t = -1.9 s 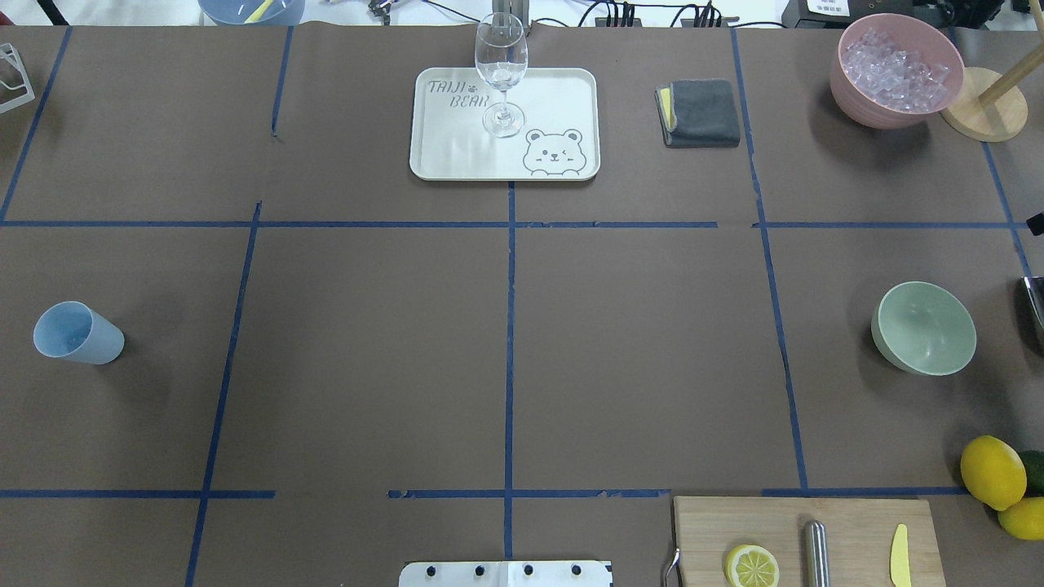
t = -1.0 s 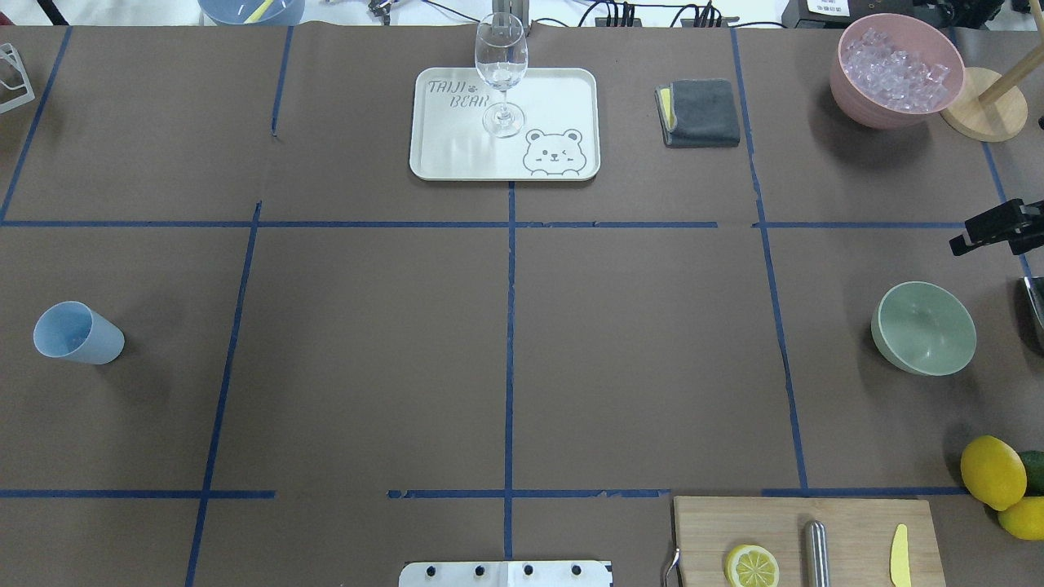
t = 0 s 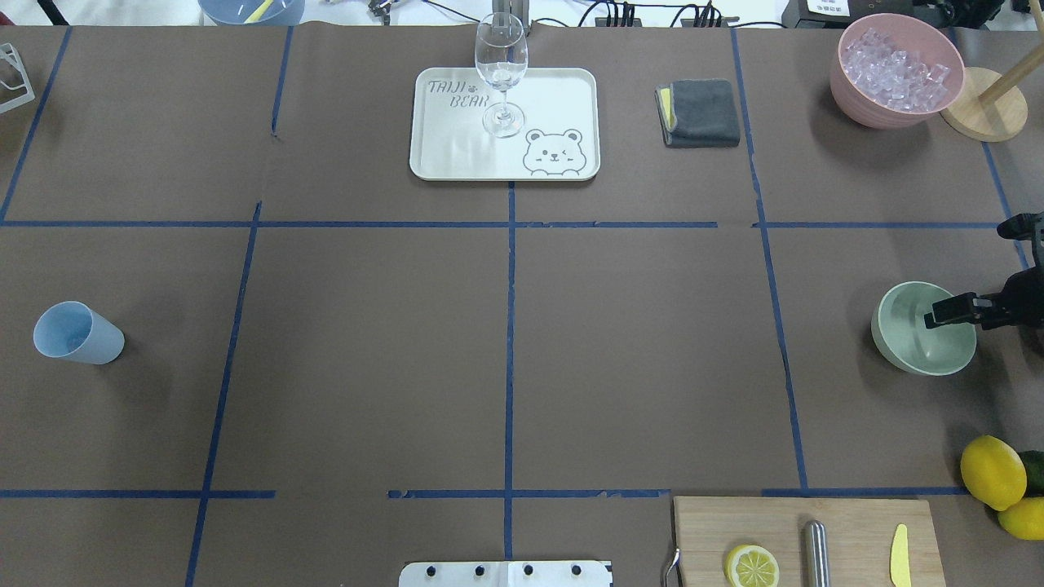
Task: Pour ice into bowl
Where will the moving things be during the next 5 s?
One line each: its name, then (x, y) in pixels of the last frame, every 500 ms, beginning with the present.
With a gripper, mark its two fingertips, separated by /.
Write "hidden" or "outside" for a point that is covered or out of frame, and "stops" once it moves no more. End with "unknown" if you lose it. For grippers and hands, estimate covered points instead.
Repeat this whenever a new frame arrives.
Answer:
green bowl: (923, 328) (930, 323) (919, 322) (903, 315) (853, 307) (767, 307) (632, 319) (492, 335) (424, 327) (411, 325) (415, 329)
robot's left gripper: outside outside outside outside outside outside outside outside outside outside outside/(1, 183)
robot's right gripper: (929, 322)/(982, 323) (938, 327)/(950, 327) (939, 323)/(944, 323) (916, 304)/(921, 305) (885, 303)/(889, 304) (805, 317)/(810, 318) (665, 331)/(671, 333) (533, 351)/(539, 353) (460, 340)/(465, 341) stops

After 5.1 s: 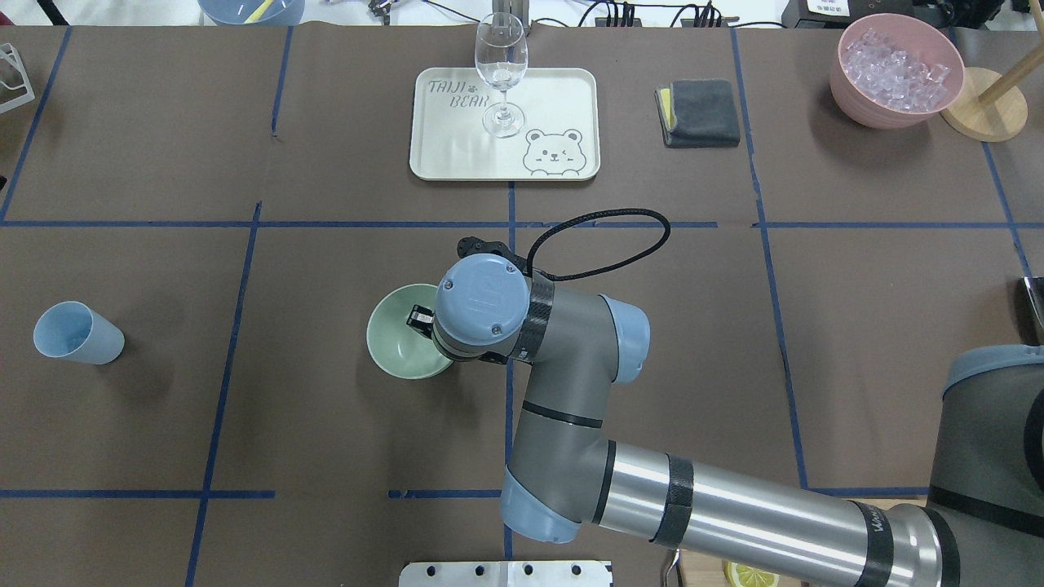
robot's left gripper: outside/(1, 183) outside/(2, 187) outside/(1, 210) outside outside outside/(32, 340) outside/(51, 359) (21, 355)/(83, 367) (53, 356)/(113, 366) (43, 342)/(104, 350) (43, 329)/(105, 335)
robot's right gripper: (450, 342)/(463, 346) (423, 325)/(475, 349) (463, 273)/(522, 305) (621, 267)/(682, 295) (708, 275)/(771, 294) (716, 276)/(778, 295) stops

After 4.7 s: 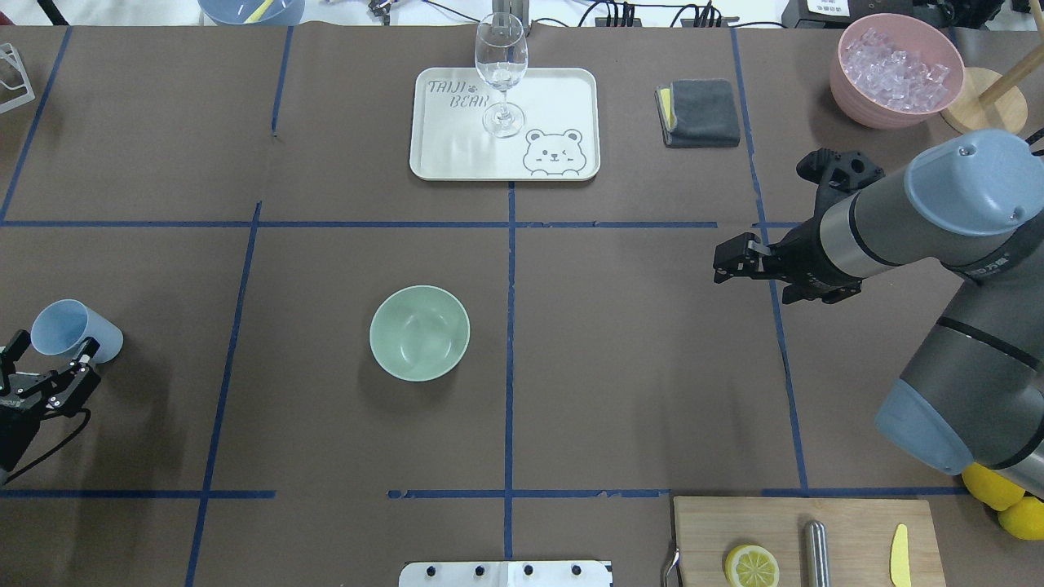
light blue cup: (77, 331) (78, 330) (78, 326) (79, 321) (101, 308) (166, 292) (258, 279) (320, 279) (359, 285) (359, 294) (355, 298)
clear ice cubes: hidden hidden hidden hidden hidden hidden (257, 284) (294, 280) hidden (416, 323) (418, 332)
robot's left gripper: (35, 333)/(97, 340) (52, 328)/(113, 334) (54, 315)/(117, 320) (69, 309)/(125, 313) (92, 301)/(137, 308) (165, 267)/(214, 287) (251, 245)/(297, 274) (315, 243)/(347, 275) (359, 245)/(369, 275) (376, 257)/(364, 281) (381, 268)/(357, 286)
robot's right gripper: (719, 277)/(781, 295) (720, 277)/(782, 296) (721, 278)/(783, 297) (721, 278)/(783, 297) (719, 278)/(781, 297) (720, 275)/(782, 294) (731, 272)/(794, 291) (748, 269)/(811, 289) (761, 277)/(824, 298) (770, 284)/(833, 306) (786, 294)/(849, 316)

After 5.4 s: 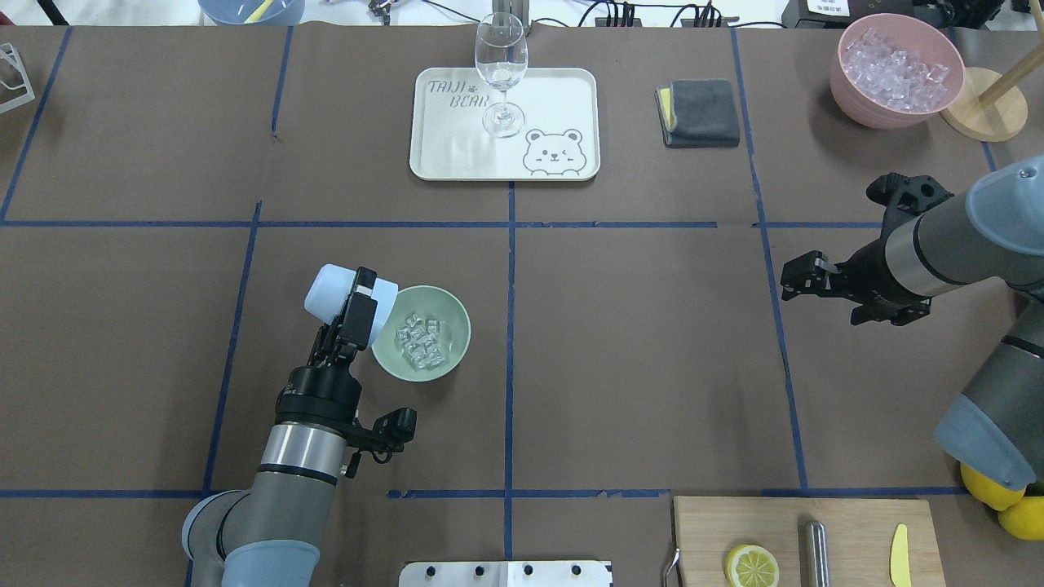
light blue cup: (351, 302) (337, 300) (316, 298) (303, 285) (279, 274) (218, 275) (147, 272) (105, 274) (77, 283) (73, 293) (83, 313)
robot's left gripper: (372, 266)/(353, 286) (354, 260)/(353, 284) (321, 258)/(328, 283) (320, 241)/(334, 271) (276, 234)/(301, 270) (207, 246)/(249, 278) (127, 253)/(178, 271) (95, 264)/(144, 270) (70, 275)/(117, 275) (73, 289)/(119, 289) (81, 304)/(126, 303)
robot's right gripper: (787, 294)/(850, 316) (789, 289)/(852, 311) (789, 288)/(853, 310) (786, 288)/(849, 310) (781, 287)/(844, 309) (778, 286)/(841, 308) (776, 285)/(840, 306) (762, 272)/(825, 294) stops

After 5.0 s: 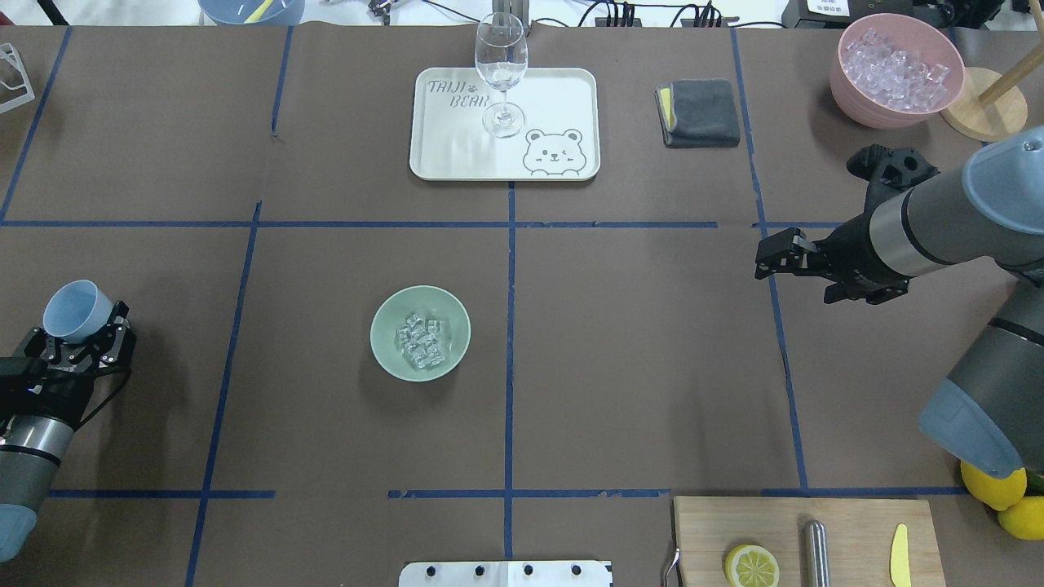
green bowl: (419, 333) (419, 333) (419, 333) (419, 333) (419, 333) (419, 333) (419, 333) (419, 333) (419, 333) (503, 319) (623, 300)
clear ice cubes: (421, 341) (421, 341) (421, 341) (421, 341) (421, 341) (421, 341) (421, 341) (421, 341) (421, 341) (497, 327) (612, 311)
robot's left gripper: (81, 304)/(126, 303) (77, 309)/(132, 311) (57, 336)/(120, 349) (36, 377)/(91, 411) outside/(20, 413) outside outside outside outside outside outside/(5, 184)
robot's right gripper: (760, 273)/(823, 295) (756, 271)/(819, 293) (744, 265)/(807, 287) (693, 259)/(755, 286) (587, 274)/(647, 307) (496, 296)/(552, 330) (463, 321)/(518, 351) (451, 334)/(502, 360) (458, 349)/(476, 358) (504, 337)/(506, 338) (659, 319)/(662, 320)

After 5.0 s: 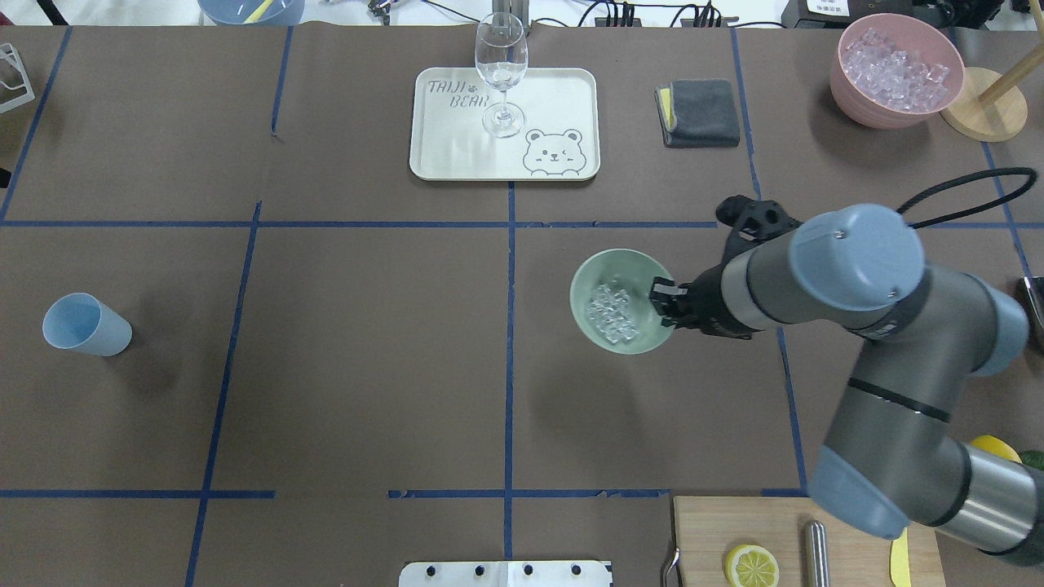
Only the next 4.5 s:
green bowl: (623, 300) (781, 306) (858, 328) (866, 334) stops
clear ice cubes: (612, 311) (763, 319) (838, 341) (848, 345) stops
robot's left gripper: outside/(5, 184) outside outside outside outside outside outside outside outside outside
robot's right gripper: (659, 319)/(662, 320) (829, 314)/(832, 315) (893, 335)/(896, 335) (904, 342)/(907, 343) (908, 332)/(928, 336) (984, 280)/(1039, 297) outside outside outside outside

